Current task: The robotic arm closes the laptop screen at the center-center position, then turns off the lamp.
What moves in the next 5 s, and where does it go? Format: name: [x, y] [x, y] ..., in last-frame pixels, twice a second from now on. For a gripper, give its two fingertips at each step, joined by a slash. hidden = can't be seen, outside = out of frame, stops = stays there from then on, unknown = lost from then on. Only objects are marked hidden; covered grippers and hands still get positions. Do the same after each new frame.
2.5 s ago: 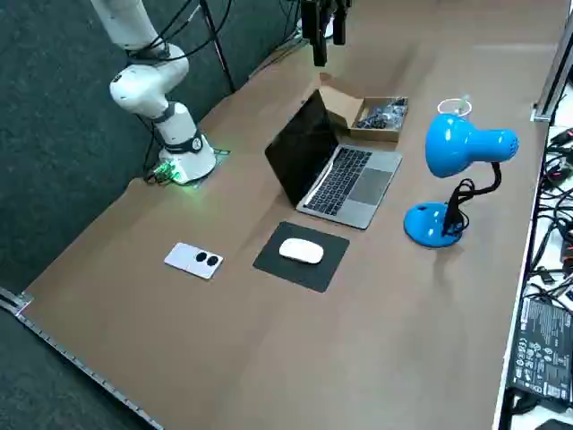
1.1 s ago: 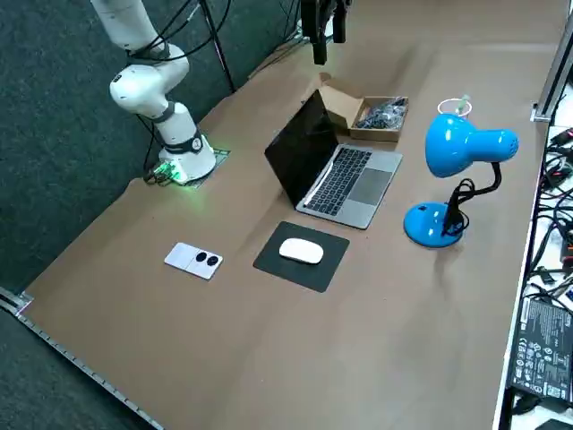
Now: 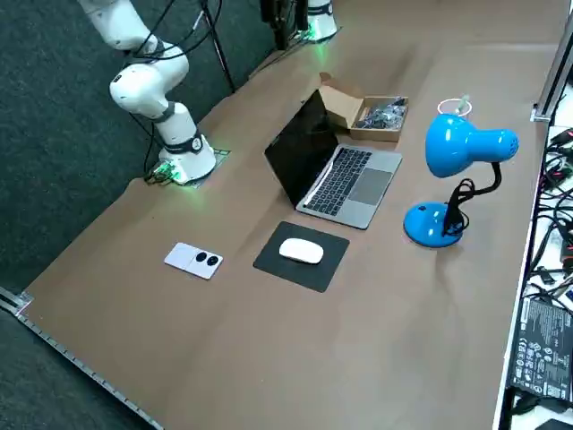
gray laptop: [334, 161] [334, 161] [334, 161] [334, 161] [334, 161] [334, 161] [336, 161] [343, 162] [346, 170] [348, 178] [349, 182]
black robot gripper: [281, 48]/[302, 29] [271, 59]/[287, 43] [260, 71]/[273, 58] [257, 83]/[266, 74] [267, 99]/[274, 91] [278, 114]/[283, 109] [291, 125]/[294, 120] [308, 125]/[312, 121] [332, 145]/[335, 141] [356, 165]/[359, 161] [370, 166]/[374, 162]

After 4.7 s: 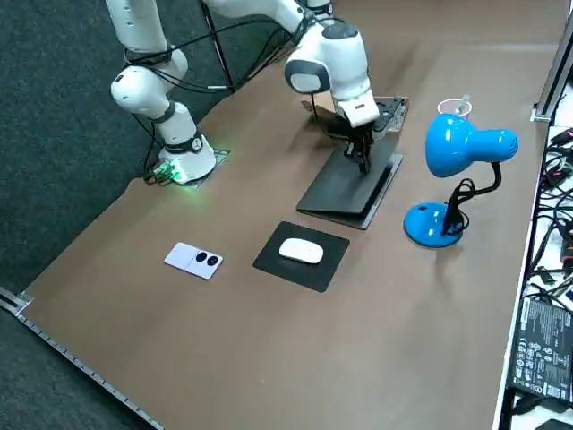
black robot gripper: [364, 172]/[367, 168] [373, 164]/[377, 159] [383, 155]/[387, 151] [394, 148]/[398, 144] [405, 143]/[409, 139] [415, 137]/[420, 133] [418, 156]/[423, 152] [421, 175]/[426, 171] [422, 186]/[427, 183] [422, 194]/[427, 190] [422, 200]/[427, 195]

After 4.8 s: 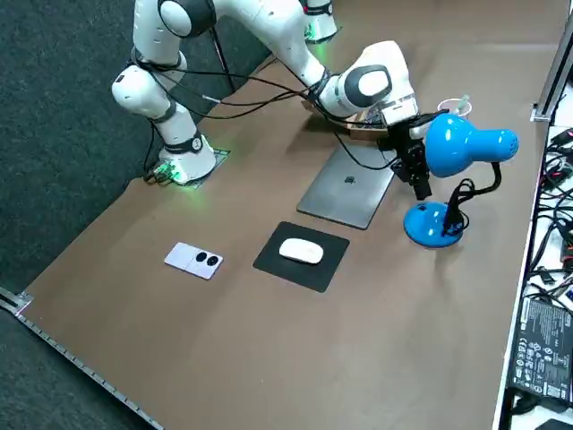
black robot gripper: [422, 199]/[427, 194] [423, 202]/[428, 197] [423, 205]/[429, 200] [424, 208]/[430, 203] [427, 207]/[432, 203] [430, 207]/[435, 203] [433, 205]/[441, 198] [432, 195]/[447, 181] [422, 179]/[439, 161] [409, 163]/[426, 144] [396, 146]/[413, 127]

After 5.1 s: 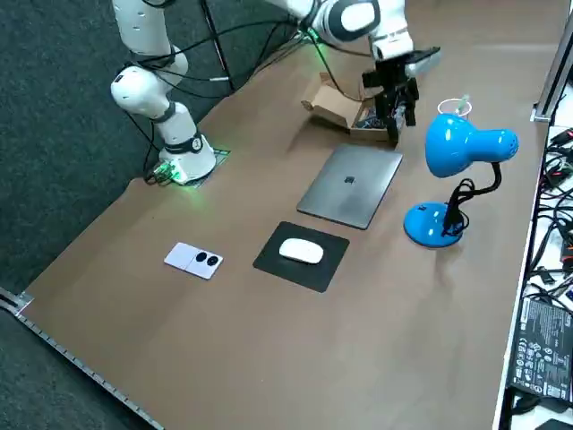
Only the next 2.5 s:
black robot gripper: [394, 143]/[411, 125] [366, 102]/[382, 84] [339, 67]/[354, 50] [313, 64]/[333, 44] [292, 61]/[315, 40] [296, 64]/[317, 42]

